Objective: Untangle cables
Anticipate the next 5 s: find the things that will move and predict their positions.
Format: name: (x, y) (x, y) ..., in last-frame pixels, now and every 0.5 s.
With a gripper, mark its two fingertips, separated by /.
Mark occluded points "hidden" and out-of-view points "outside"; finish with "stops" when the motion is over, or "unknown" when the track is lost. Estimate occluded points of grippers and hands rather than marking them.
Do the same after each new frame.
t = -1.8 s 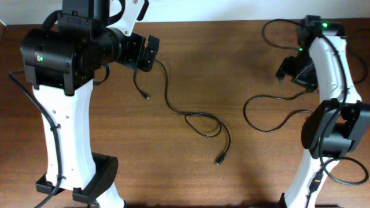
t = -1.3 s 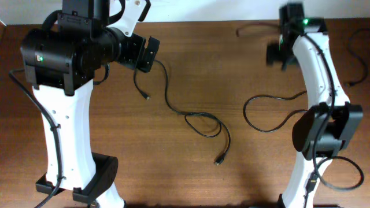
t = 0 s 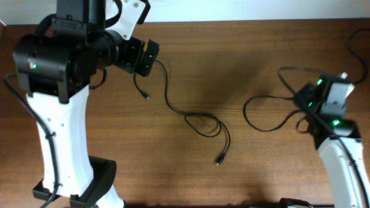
looped black cable: (277, 113) (277, 113) (277, 109) (277, 103) (280, 99) (286, 97) (288, 94) (347, 105) (360, 114) hidden (356, 116)
robot's right gripper: (302, 93)/(318, 107) (293, 140)/(294, 142) (295, 114)/(295, 114) (305, 65)/(305, 65) (272, 75)/(272, 75) (237, 94)/(237, 94) (242, 97)/(242, 98) (313, 106)/(313, 106) (337, 116)/(337, 116) (318, 106)/(318, 106) (239, 64)/(239, 64)

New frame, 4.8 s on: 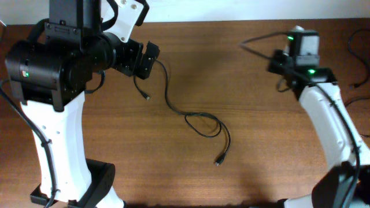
knotted black cable: (186, 113) (186, 113) (186, 113) (185, 112) (184, 111) (197, 92) (210, 72) (223, 53) (273, 58) (272, 49) (280, 49)
robot's left gripper: (122, 36)/(158, 53) (116, 35)/(153, 52) (109, 32)/(148, 49) (105, 33)/(144, 50) (105, 33)/(144, 50) (106, 33)/(144, 50) (106, 34)/(145, 50) (135, 42)/(166, 56) (196, 35)/(209, 56) (249, 40)/(249, 75) (258, 21)/(259, 56)
robot's right gripper: (276, 56)/(276, 56) (207, 90)/(207, 90) (195, 131)/(199, 127) (187, 150)/(198, 137) (190, 145)/(201, 133) (190, 130)/(202, 120) (199, 122)/(199, 122) (238, 32)/(238, 32) (272, 21)/(272, 21) (286, 12)/(286, 12) (290, 14)/(290, 14)

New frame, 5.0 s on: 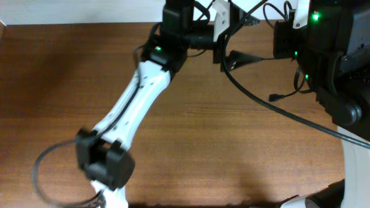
knotted black cable: (280, 49) (279, 50) (277, 51) (273, 52) (277, 53) (276, 58) (275, 62) (238, 49) (247, 60) (243, 57) (281, 55)
robot's left gripper: (258, 21)/(259, 56) (265, 19)/(260, 48) (286, 27)/(282, 46) (285, 36)/(285, 39) (285, 31)/(284, 37) (285, 33)/(285, 33) (284, 40)/(284, 40) (239, 32)/(239, 32) (248, 37)/(248, 37) (250, 33)/(250, 33) (228, 26)/(228, 26)
robot's right gripper: (290, 14)/(290, 14) (292, 14)/(292, 14) (290, 15)/(290, 15) (292, 16)/(292, 16) (292, 18)/(293, 18) (291, 21)/(291, 21) (299, 19)/(299, 19) (333, 21)/(333, 21) (262, 28)/(296, 25) (261, 29)/(262, 29) (322, 27)/(323, 28)

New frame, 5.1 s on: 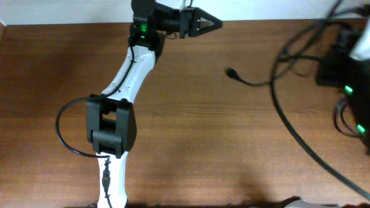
knotted black cable: (289, 55) (266, 57) (244, 60) (239, 62) (251, 57) (254, 53) (249, 56) (245, 58) stops
robot's left gripper: (221, 25)/(221, 25) (237, 35)/(237, 35) (233, 33)/(233, 33) (250, 39)/(249, 41) (251, 32)/(249, 38) (253, 32)/(251, 38) (257, 36)/(256, 38) stops
robot's right gripper: (341, 32)/(343, 32) (288, 29)/(288, 29) (239, 29)/(239, 29) (255, 22)/(256, 22) (275, 18)/(275, 17) (273, 18)/(273, 18) stops

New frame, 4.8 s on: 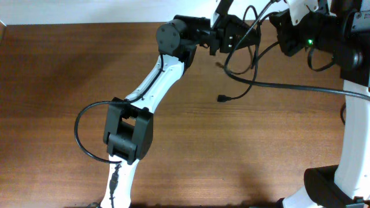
knotted black cable: (245, 58) (246, 57) (247, 57) (247, 54) (258, 52) (263, 55) (254, 59) (276, 45) (276, 46) (264, 46) (259, 52)
robot's left gripper: (259, 37)/(258, 40) (256, 35)/(255, 38) (257, 35)/(256, 38) (256, 37)/(256, 37) (211, 17)/(211, 17) (238, 32)/(238, 32) (237, 31)/(237, 31) (239, 33)/(239, 33) (271, 46)/(271, 46) (228, 20)/(228, 20) (251, 33)/(249, 38)
robot's right gripper: (271, 19)/(271, 19) (271, 19)/(271, 19) (271, 19)/(271, 19) (271, 20)/(271, 20) (314, 14)/(315, 14) (283, 21)/(283, 21) (272, 26)/(272, 26) (310, 35)/(310, 35) (301, 37)/(302, 37) (290, 26)/(290, 26) (282, 26)/(282, 26)

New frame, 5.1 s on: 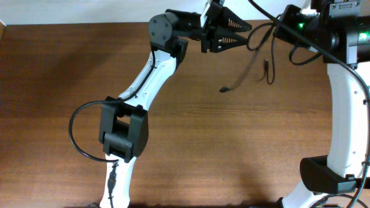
knotted black cable: (259, 53) (258, 53) (258, 53) (256, 53) (248, 45) (238, 39) (231, 32) (225, 24) (228, 21) (226, 19) (225, 18)
robot's left gripper: (250, 30)/(246, 42) (241, 31)/(238, 39) (250, 35)/(247, 46) (255, 43)/(255, 43) (234, 28)/(234, 28) (220, 18)/(220, 18) (208, 7)/(208, 7) outside outside stops
robot's right gripper: (282, 26)/(282, 27) (282, 26)/(282, 26) (282, 26)/(282, 26) (282, 27)/(282, 27) (261, 20)/(295, 25) outside outside/(275, 12) outside outside outside outside

